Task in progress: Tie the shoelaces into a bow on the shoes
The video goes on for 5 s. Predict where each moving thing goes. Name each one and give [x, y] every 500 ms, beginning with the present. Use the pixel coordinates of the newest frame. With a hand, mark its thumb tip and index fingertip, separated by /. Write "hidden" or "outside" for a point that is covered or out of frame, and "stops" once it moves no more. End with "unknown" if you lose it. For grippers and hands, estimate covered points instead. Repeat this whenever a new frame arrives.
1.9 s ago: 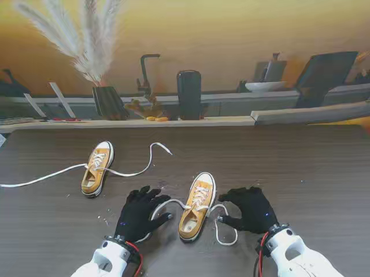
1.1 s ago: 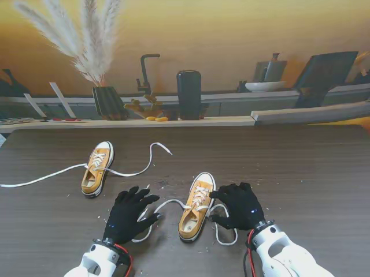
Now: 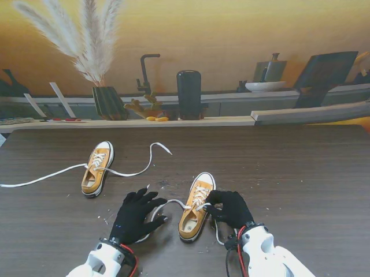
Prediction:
left black-gloved robot hand: [166, 219]/[166, 201] [169, 219]/[169, 202] [168, 217]/[164, 200] [172, 210]/[172, 192] [179, 210]/[181, 195] [183, 213]/[185, 199] [185, 212]/[183, 201] [193, 205]/[185, 198] [190, 196]/[182, 193] [184, 195]/[181, 190] [194, 210]/[196, 195]
right black-gloved robot hand: [205, 207]/[206, 201] [202, 206]/[204, 201] [204, 209]/[206, 203] [208, 208]/[210, 203] [209, 209]/[211, 203] [209, 211]/[211, 205] [209, 213]/[211, 207] [209, 216]/[211, 210] [211, 217]/[212, 211] [220, 206]/[223, 198] [215, 209]/[218, 202]

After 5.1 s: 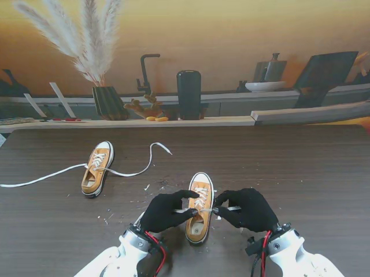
white shoelace: [195, 210] [196, 211] [196, 210] [196, 208] [195, 206] [193, 205] [191, 205] [189, 205] [188, 205] [186, 205] [184, 205]
left black-gloved robot hand: [197, 212]/[199, 196] [207, 224]/[212, 200] [210, 208]/[217, 201] [216, 198]/[211, 200] [212, 199]/[205, 197] [206, 201]/[202, 196] [189, 208]/[184, 196] [178, 210]/[173, 199] [174, 208]/[168, 198] [173, 207]/[167, 198] [174, 205]/[171, 200]
right black-gloved robot hand: [213, 210]/[216, 203] [205, 214]/[209, 208] [198, 228]/[201, 221] [208, 230]/[213, 221] [216, 216]/[218, 196] [205, 218]/[201, 185] [207, 208]/[202, 178] [204, 207]/[205, 177] [197, 206]/[203, 175] [194, 201]/[194, 175] [203, 184]/[192, 177]

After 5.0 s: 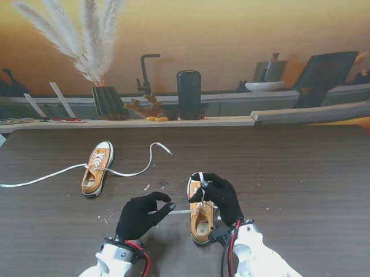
white shoelace: [184, 205] [182, 204] [183, 197] [188, 190] [192, 189] [195, 194] [194, 193] [194, 194] [192, 192] [188, 188] [191, 195]
left black-gloved robot hand: [174, 205]/[171, 200] [169, 198]/[171, 194] [165, 178]/[173, 179] [186, 158]/[193, 160] [203, 143]/[207, 140] [194, 153]/[201, 139] [164, 189]/[175, 169] [178, 194]/[187, 175] [177, 186]/[184, 174] [159, 170]/[165, 167] [164, 202]/[173, 196]
right black-gloved robot hand: [203, 184]/[192, 177] [191, 181]/[187, 182] [184, 186]/[177, 185] [173, 199]/[168, 196] [172, 201]/[170, 199] [174, 197]/[172, 196] [176, 190]/[171, 189] [174, 191]/[170, 190] [177, 189]/[173, 189] [185, 184]/[180, 185] [187, 181]/[181, 183]

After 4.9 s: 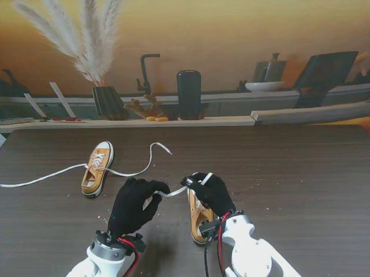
white shoelace: [190, 193] [198, 201] [197, 203] [197, 204] [196, 205] [195, 206] [194, 206] [193, 205] [194, 203] [194, 201] [193, 199]
left black-gloved robot hand: [159, 196]/[169, 192] [189, 237]/[195, 217] [189, 230]/[191, 206] [188, 224]/[187, 196] [192, 221]/[188, 194] [196, 217]/[188, 194] [191, 206]/[187, 191] [186, 199]/[186, 188] [185, 197]/[187, 186] [181, 199]/[186, 185] [180, 202]/[186, 181]
right black-gloved robot hand: [187, 181]/[182, 183] [186, 177]/[180, 181] [183, 180]/[177, 183] [181, 182]/[175, 185] [178, 184]/[172, 187] [175, 187]/[171, 190] [175, 189]/[172, 192] [176, 190]/[173, 193] [177, 192]/[174, 194] [176, 193]/[172, 196] [175, 196]/[171, 197]

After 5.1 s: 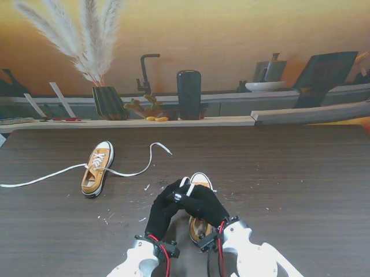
left black-gloved robot hand: [180, 202]/[186, 179] [182, 206]/[183, 179] [173, 204]/[171, 179] [171, 191]/[173, 179] [179, 188]/[173, 181] [176, 187]/[180, 183] [169, 190]/[176, 187] [161, 195]/[169, 193] [153, 199]/[162, 198] [145, 201]/[154, 205] [140, 203]/[149, 207]
right black-gloved robot hand: [175, 197]/[171, 197] [178, 196]/[172, 196] [177, 200]/[171, 197] [176, 206]/[170, 204] [177, 209]/[170, 208] [180, 211]/[173, 210] [188, 210]/[182, 210] [197, 207]/[193, 209] [206, 203]/[204, 207] [217, 197]/[221, 194] [226, 196]/[231, 194]

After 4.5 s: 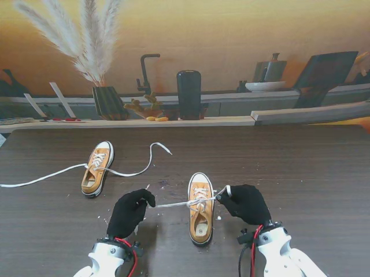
white shoelace: [193, 202] [194, 203] [196, 203] [197, 204] [199, 203] [201, 203] [201, 203] [202, 203] [201, 205] [199, 206] [197, 208]
left black-gloved robot hand: [145, 201]/[154, 205] [140, 203]/[149, 207] [135, 205]/[144, 208] [132, 207]/[140, 204] [132, 208]/[136, 194] [135, 207]/[134, 192] [138, 208]/[138, 195] [142, 209]/[142, 196] [145, 209]/[145, 197] [146, 210]/[147, 197] [148, 210]/[149, 198]
right black-gloved robot hand: [217, 197]/[221, 194] [226, 196]/[231, 194] [235, 195]/[242, 193] [243, 195]/[250, 191] [248, 196]/[257, 189] [254, 195]/[266, 185] [257, 190]/[268, 186] [259, 196]/[264, 185] [252, 204]/[253, 189] [240, 211]/[237, 196] [228, 218]/[222, 203]

